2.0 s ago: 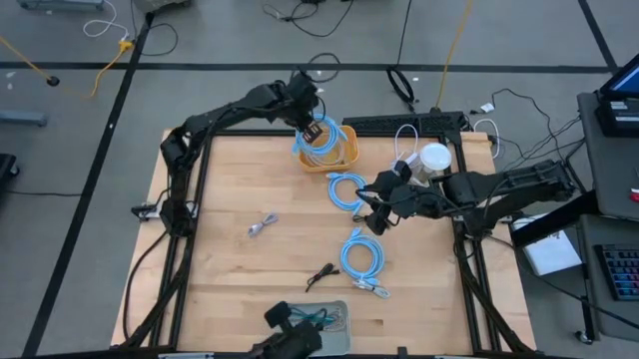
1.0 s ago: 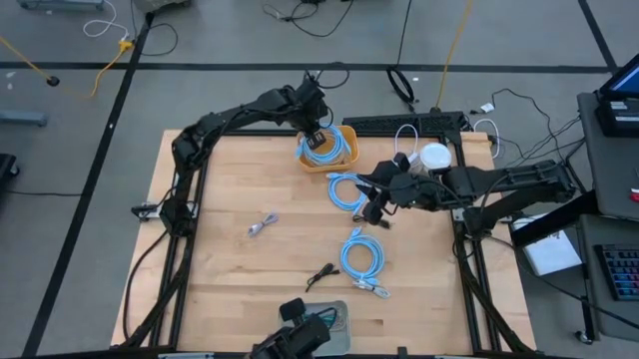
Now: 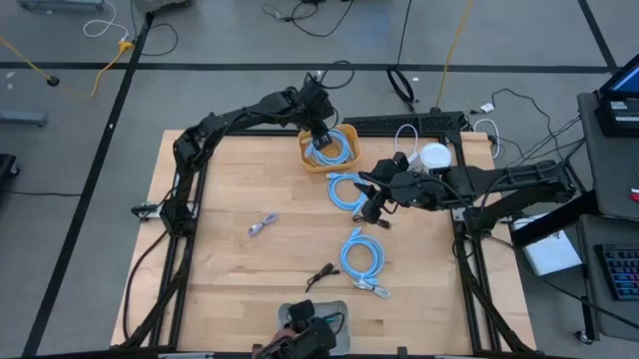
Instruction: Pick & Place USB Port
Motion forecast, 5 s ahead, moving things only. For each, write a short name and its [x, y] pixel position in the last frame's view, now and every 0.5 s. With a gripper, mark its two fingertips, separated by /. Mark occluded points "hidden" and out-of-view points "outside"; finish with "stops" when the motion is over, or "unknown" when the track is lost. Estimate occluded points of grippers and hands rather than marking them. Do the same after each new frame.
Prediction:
small lavender USB cable: [263, 224] [263, 224] [263, 224] [263, 224] [264, 224] [265, 224] [267, 224] [272, 226] [292, 265] [303, 304] [313, 343]
robot's left gripper: [323, 123]/[326, 131] [324, 133]/[326, 138] [316, 191]/[316, 197] [292, 212]/[294, 218] [258, 217]/[262, 220] [257, 222]/[261, 225] [261, 229]/[265, 232] [272, 232]/[272, 232] [290, 266]/[290, 266] [294, 315]/[294, 315] [307, 347]/[307, 347]
robot's right gripper: [355, 183]/[359, 177] [360, 184]/[365, 177] [360, 221]/[362, 215] [363, 230]/[365, 224] [359, 223]/[361, 217] [359, 218]/[360, 213] [358, 214]/[360, 209] [358, 213]/[359, 208] [358, 214]/[359, 208] [359, 211]/[360, 205] [359, 209]/[361, 203]

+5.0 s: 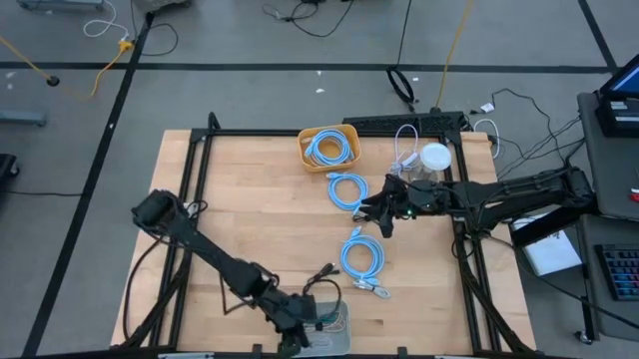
coiled blue cable: [346, 192] [346, 192] [346, 192] [346, 192] [346, 192] [346, 192] [346, 192] [346, 192] [346, 190] [345, 188] [340, 172]
robot's left gripper: [307, 347]/[307, 347] [308, 344]/[308, 344] [308, 339]/[308, 345] [312, 293]/[313, 301] [317, 227]/[320, 235] [316, 215]/[319, 222] [311, 216]/[314, 223] [308, 219]/[310, 226] stops
robot's right gripper: [359, 209]/[361, 203] [359, 211]/[361, 205] [359, 212]/[361, 207] [375, 212]/[378, 206] [374, 215]/[378, 204] [364, 212]/[369, 201] [365, 210]/[365, 198] [363, 202]/[361, 190] [363, 207]/[361, 195] [358, 202]/[357, 201] [346, 203]/[346, 202]

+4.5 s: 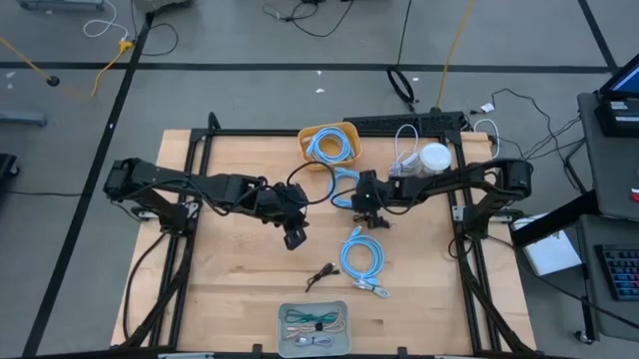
coiled blue cable: [345, 188] [340, 172] [334, 155] [329, 142] stops
robot's left gripper: [305, 218]/[308, 225] [305, 216]/[308, 223] [304, 218]/[307, 225] [301, 217]/[305, 224] [298, 216]/[302, 223] [298, 216]/[301, 223] [298, 216]/[302, 223] [298, 216]/[302, 223] [298, 210]/[302, 216] [300, 244]/[303, 251] [316, 261]/[322, 275]
robot's right gripper: [358, 202]/[357, 201] [346, 203]/[346, 202] [335, 163]/[336, 163] [338, 160]/[338, 160] [331, 161]/[331, 161] [334, 158]/[334, 158] [335, 157]/[335, 155] [335, 158]/[337, 150] [344, 163]/[350, 150] [395, 215]/[400, 203] [385, 205]/[392, 193]

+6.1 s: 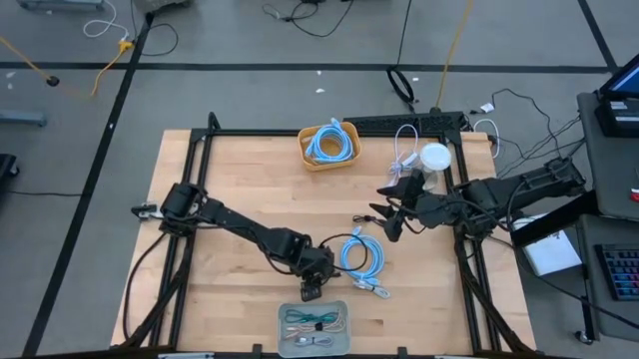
small black USB cable: [321, 275] [317, 275] [312, 275] [308, 281] [312, 308] [313, 315] [314, 312] [317, 328] [319, 328] [318, 324] [317, 323]
robot's left gripper: [315, 271]/[317, 285] [323, 272]/[326, 286] [317, 272]/[317, 275] [309, 266]/[309, 267] [299, 316]/[299, 317] [314, 316]/[314, 316] [306, 313]/[306, 313] [316, 326]/[316, 327] [322, 322]/[321, 324] [319, 321]/[317, 325] [315, 309]/[313, 317]
robot's right gripper: [370, 204]/[377, 192] [370, 204]/[377, 192] [369, 203]/[376, 191] [369, 202]/[375, 190] [368, 189]/[376, 177] [368, 182]/[375, 171] [370, 179]/[378, 168] [368, 177]/[377, 166] [366, 183]/[373, 172] stops

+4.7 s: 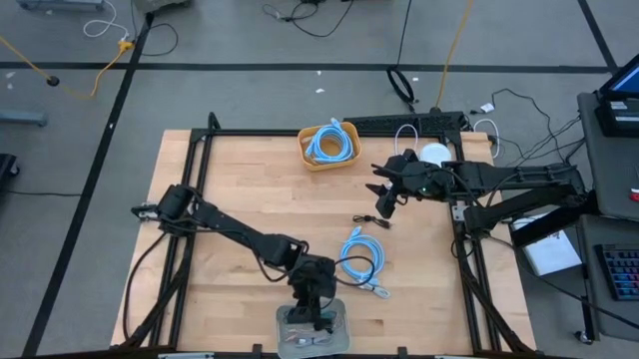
coiled blue cable: [361, 256] [361, 256] [361, 256] [361, 256] [361, 256] [358, 258] [356, 265] [341, 226] [331, 176] [326, 146] [330, 140]
robot's left gripper: [318, 316]/[316, 323] [314, 288]/[312, 296] [313, 236]/[314, 244] [277, 238]/[278, 246] [275, 224]/[278, 231] [296, 220]/[300, 227] [297, 213]/[301, 220] [297, 211]/[301, 218] [297, 211]/[301, 218] [297, 209]/[300, 216] [296, 204]/[300, 211]
robot's right gripper: [366, 184]/[373, 173] [374, 190]/[380, 179] [374, 219]/[379, 209] [378, 248]/[383, 240] [384, 244]/[390, 235] [372, 256]/[377, 248] [366, 253]/[367, 252] [352, 214]/[352, 214] [342, 158]/[343, 158] [342, 141]/[342, 140] [344, 129]/[344, 128]

